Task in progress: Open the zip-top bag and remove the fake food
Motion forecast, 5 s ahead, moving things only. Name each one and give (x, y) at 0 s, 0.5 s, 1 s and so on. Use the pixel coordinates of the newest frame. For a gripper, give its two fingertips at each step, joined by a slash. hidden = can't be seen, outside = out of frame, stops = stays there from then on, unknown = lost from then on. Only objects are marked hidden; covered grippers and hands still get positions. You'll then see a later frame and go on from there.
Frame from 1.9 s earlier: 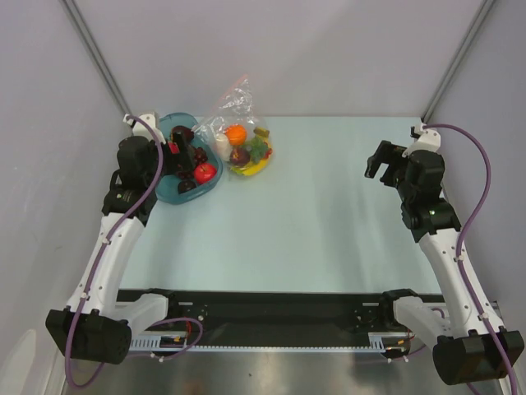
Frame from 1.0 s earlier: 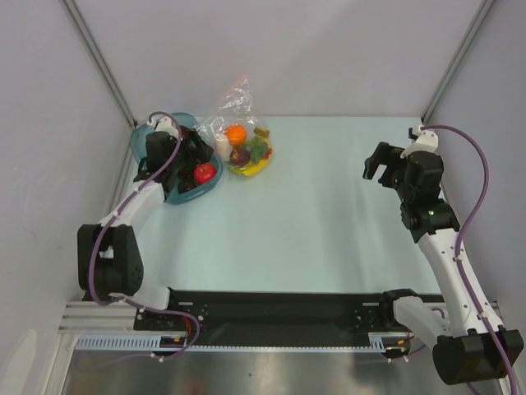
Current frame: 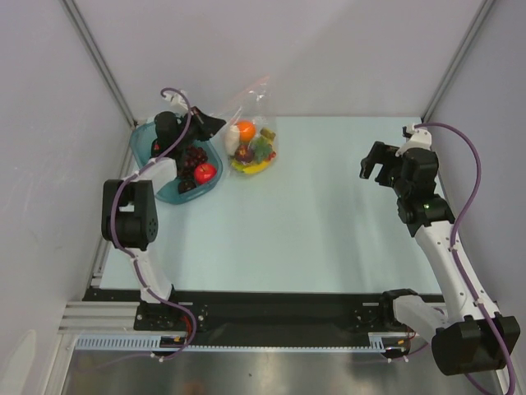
clear zip-top bag of fake food: (248, 133) (262, 148) (264, 197) (269, 217) stops
fake orange: (245, 131) (264, 144) (270, 191) (275, 214) stops
robot's left gripper: (225, 122)/(225, 122) (259, 139)/(259, 139) (259, 182)/(259, 182) (261, 203)/(261, 203) (262, 205)/(262, 205) (261, 202)/(261, 202) (258, 196)/(258, 196) (258, 195)/(258, 195) (257, 193)/(257, 193) (257, 193)/(257, 193) (265, 200)/(265, 200)
robot's right gripper: (364, 161)/(393, 166) (345, 165)/(371, 162) (303, 166)/(315, 145) (290, 164)/(287, 148) (281, 174)/(275, 163) (275, 186)/(270, 179) (271, 181)/(269, 181) (287, 159)/(278, 157) (311, 112)/(297, 102) (348, 120)/(339, 87) (308, 144)/(320, 133)

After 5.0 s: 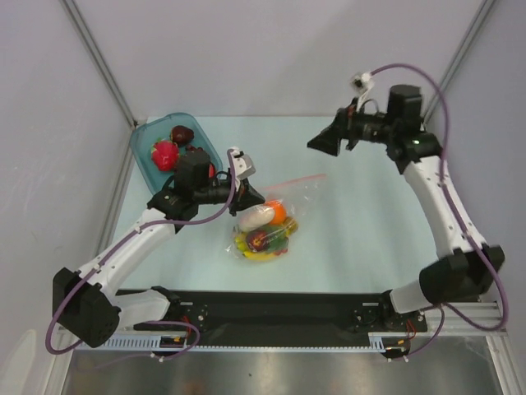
clear zip-top bag of fake food: (270, 217) (268, 220) (267, 223) (268, 224) (269, 224) (272, 224) (274, 224) (274, 224) (283, 230) (286, 235) (287, 237)
fake orange: (275, 212) (275, 212) (276, 213) (281, 217) (283, 218) (283, 220) (283, 220) (284, 221) (285, 228) (286, 233) (287, 235)
robot's left gripper: (265, 200)/(265, 200) (266, 198)/(266, 198) (267, 199)/(267, 200) (251, 181)/(264, 190) (255, 181)/(265, 183) (263, 186)/(271, 188) (266, 190)/(272, 190) (273, 192)/(273, 192) (276, 208)/(276, 208) (279, 219)/(279, 219) (280, 220)/(280, 220)
robot's right gripper: (307, 144)/(320, 133) (276, 199)/(289, 177) (275, 195)/(276, 194) (279, 201)/(279, 201) (282, 197)/(282, 197) (279, 199)/(279, 199) (278, 203)/(279, 202) (279, 204)/(294, 184) (282, 192)/(291, 174) (279, 204)/(279, 187) (280, 214)/(276, 199)

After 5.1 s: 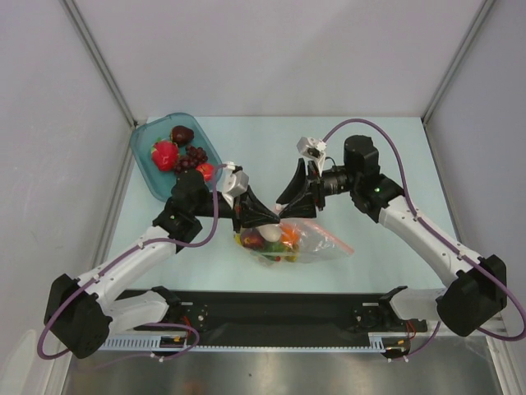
clear zip-top bag of fake food: (288, 238) (288, 238) (290, 240) (290, 240) (286, 234) (279, 226) (269, 212) (268, 209) (279, 222) stops
fake orange: (288, 235) (288, 235) (290, 235) (292, 235) (290, 232) (286, 228) (277, 218) (276, 215) (284, 220) stops
robot's left gripper: (280, 220)/(280, 220) (281, 222)/(281, 222) (284, 212)/(283, 224) (287, 216)/(287, 216) (286, 209)/(286, 209) (274, 190)/(274, 190) (251, 167)/(251, 167) (250, 167)/(250, 167) (269, 193)/(269, 193) (268, 197)/(268, 197) (267, 197)/(267, 197)
robot's right gripper: (279, 214)/(276, 202) (278, 208)/(277, 206) (278, 209)/(278, 207) (280, 207)/(280, 205) (286, 205)/(287, 203) (294, 202)/(295, 200) (305, 204)/(306, 203) (313, 211)/(314, 209) (304, 200)/(317, 188) (295, 206)/(305, 194) (293, 215)/(301, 205)

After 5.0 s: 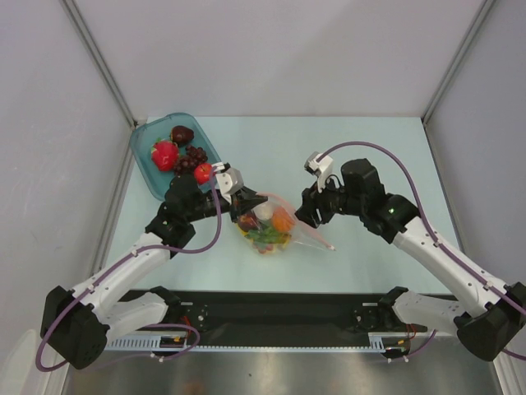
clear zip-top bag of fake food: (278, 223) (275, 221) (272, 223) (274, 221) (278, 216) (298, 200) (305, 204) (294, 215) (296, 216) (301, 215) (305, 213)
fake orange: (283, 219) (282, 220) (282, 222) (282, 221) (287, 219) (306, 213) (317, 210) (291, 222) (293, 223) (297, 223) (300, 220)
robot's left gripper: (267, 197)/(267, 197) (253, 178)/(265, 197) (256, 192)/(267, 199) (263, 202)/(273, 208) (274, 206)/(274, 206) (304, 176)/(304, 176) (265, 197)/(265, 197) (240, 191)/(254, 199) (280, 215)/(288, 226) (294, 219)/(303, 232) (293, 208)/(310, 227)
robot's right gripper: (294, 215)/(302, 205) (285, 214)/(285, 214) (272, 218)/(272, 218) (271, 215)/(271, 215) (276, 208)/(276, 208) (325, 172)/(325, 172) (299, 192)/(299, 192) (280, 203)/(280, 203) (281, 203)/(281, 203) (288, 200)/(288, 200) (292, 198)/(292, 198)

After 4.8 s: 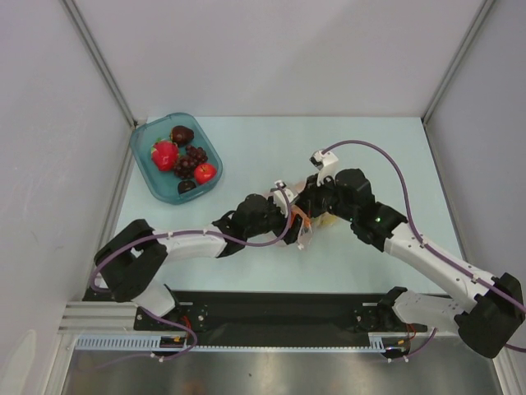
clear zip-top bag of fake food: (303, 214) (308, 211) (307, 213) (307, 211) (307, 211) (305, 214) (303, 217) (299, 220) (296, 224) stops
fake orange: (299, 221) (303, 220) (298, 221) (297, 220) hidden (292, 225) (290, 230) (288, 236) stops
robot's left gripper: (292, 211)/(307, 229) (298, 208)/(314, 225) (294, 211)/(310, 228) (291, 209)/(308, 223) (292, 214)/(305, 224) (291, 217)/(298, 223) (285, 217)/(291, 223) (291, 215)/(291, 215) (292, 229)/(292, 230) (281, 231)/(296, 244) (278, 235)/(298, 250)
robot's right gripper: (292, 199)/(292, 199) (299, 197)/(299, 197) (290, 207)/(290, 207) (289, 208)/(289, 208) (290, 209)/(290, 209) (290, 208)/(290, 208) (287, 208)/(287, 208) (295, 208)/(295, 208) (301, 202)/(319, 194) (311, 206)/(328, 203) (314, 212)/(321, 211)

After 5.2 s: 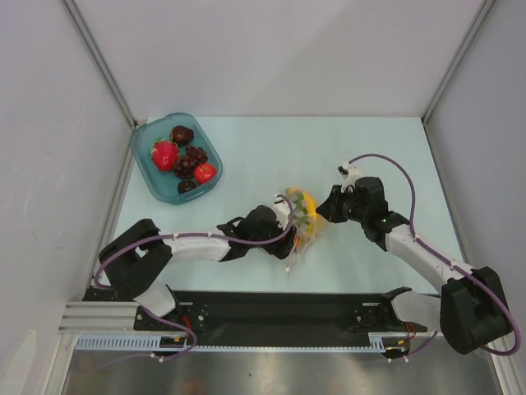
fake orange: (289, 237) (287, 232) (272, 223) (246, 209) (202, 188) hidden hidden hidden (166, 181) stops
robot's left gripper: (281, 239)/(294, 249) (279, 231)/(293, 242) (271, 218)/(285, 230) (234, 206)/(251, 213) (180, 189)/(199, 186) (157, 181)/(176, 173) (152, 181)/(177, 171) (169, 170)/(195, 164) (234, 202)/(243, 205) (258, 224)/(264, 229) (276, 231)/(287, 241)
robot's right gripper: (318, 209)/(318, 209) (331, 207)/(331, 207) (338, 207)/(338, 207) stops

